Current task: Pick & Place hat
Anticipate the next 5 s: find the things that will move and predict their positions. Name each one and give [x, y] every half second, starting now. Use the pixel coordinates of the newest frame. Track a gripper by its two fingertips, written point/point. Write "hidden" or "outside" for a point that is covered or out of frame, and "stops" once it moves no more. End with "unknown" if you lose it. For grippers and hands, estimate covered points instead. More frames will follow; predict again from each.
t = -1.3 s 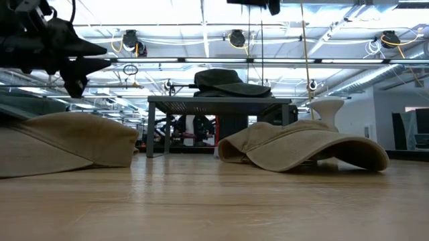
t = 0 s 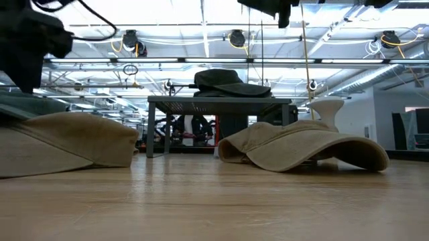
dark green cap: [23, 110] [29, 107] [34, 104] [38, 103] [31, 113] [33, 105] [48, 81] [94, 48] [139, 15] [172, 2] [195, 1]
robot's left gripper: [31, 97]/[38, 92] [48, 108]/[55, 100] [56, 98]/[54, 91] [54, 111]/[35, 103] [33, 149]/[9, 141] [1, 155]/outside [35, 80]/[34, 79] [66, 0]/outside outside outside outside
robot's right gripper: outside/[238, 7] outside outside outside outside/[259, 1] outside/[259, 2] outside/[259, 2] outside outside/[255, 1] outside/[242, 13] [239, 9]/[242, 31]

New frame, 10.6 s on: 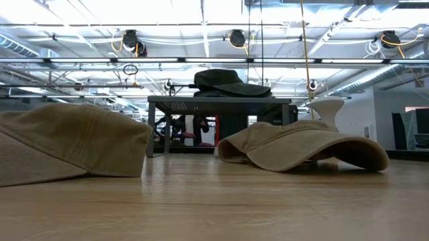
dark green cap: hidden hidden hidden [209, 5] [230, 15] [240, 42] [235, 65] [227, 71] [223, 70] stops
robot's left gripper: outside outside outside outside outside [244, 6]/[244, 4] [229, 46]/[230, 44] [208, 58]/[209, 57] [207, 64]/[208, 63] [200, 62]/[208, 49] [194, 44]/[201, 29]
robot's right gripper: outside outside outside outside outside outside outside outside outside outside [247, 17]/[250, 25]

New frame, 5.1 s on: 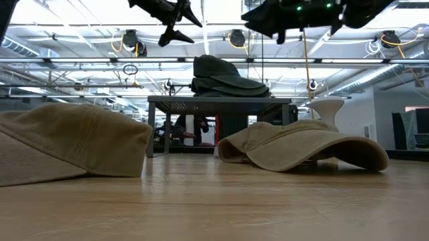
dark green cap: [223, 71] [223, 71] [226, 75] [230, 78] [238, 79] [242, 78] stops
stack of dark green caps: [227, 86] [227, 86] [229, 87] [233, 88] [241, 88] stops
robot's left gripper: [194, 42]/[201, 27] [198, 38]/[205, 23] [199, 37]/[206, 21] [199, 37]/[206, 21] [198, 37]/[205, 20] [198, 37]/[205, 21] [198, 37]/[205, 21] [184, 47]/[192, 30] [176, 49]/[185, 33] stops
robot's right gripper: [241, 22]/[245, 29] [228, 55]/[233, 57] [231, 83]/[235, 84] [236, 91]/[239, 90] [244, 93]/[246, 92] [245, 89]/[247, 87] [237, 67]/[241, 67] [241, 25]/[244, 34] [278, 14]/[276, 29] [296, 64]/[298, 70] [309, 123]/[317, 127]

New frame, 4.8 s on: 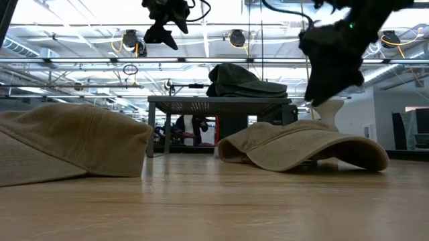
tan cap: [302, 146] [302, 146] [296, 138] [286, 128] [267, 117] [232, 82] [199, 33] [179, 23] [174, 20] [180, 25] [186, 29]
robot's left gripper: [176, 50]/[186, 34] [176, 50]/[186, 34] [176, 50]/[186, 34] [185, 37]/[188, 18] [187, 21]/outside [181, 13]/outside [190, 11]/outside outside outside outside outside
robot's right gripper: [304, 109]/[312, 114] [309, 133]/[317, 137] [323, 143]/[323, 143] [320, 102]/[320, 102] [260, 70]/[260, 70] [228, 20]/[228, 20] outside outside outside outside outside

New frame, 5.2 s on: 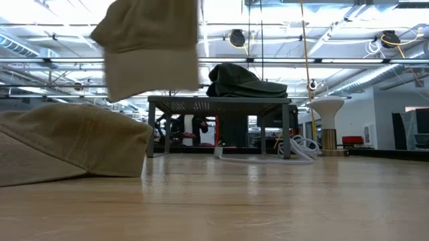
tan cap: [150, 44] [158, 55] [168, 63] [183, 69] [187, 71] [189, 74] [189, 74] [189, 74] [189, 75] [189, 78] [188, 79]
robot's left gripper: outside [157, 11]/[156, 12] [173, 19]/[172, 19] [186, 37]/[185, 37] [202, 42]/[201, 42] [208, 42]/[203, 46] [211, 25]/[209, 31] [188, 46]/[194, 44] [187, 69]/[193, 67] [196, 83]/[201, 82] [197, 89]/[202, 89]

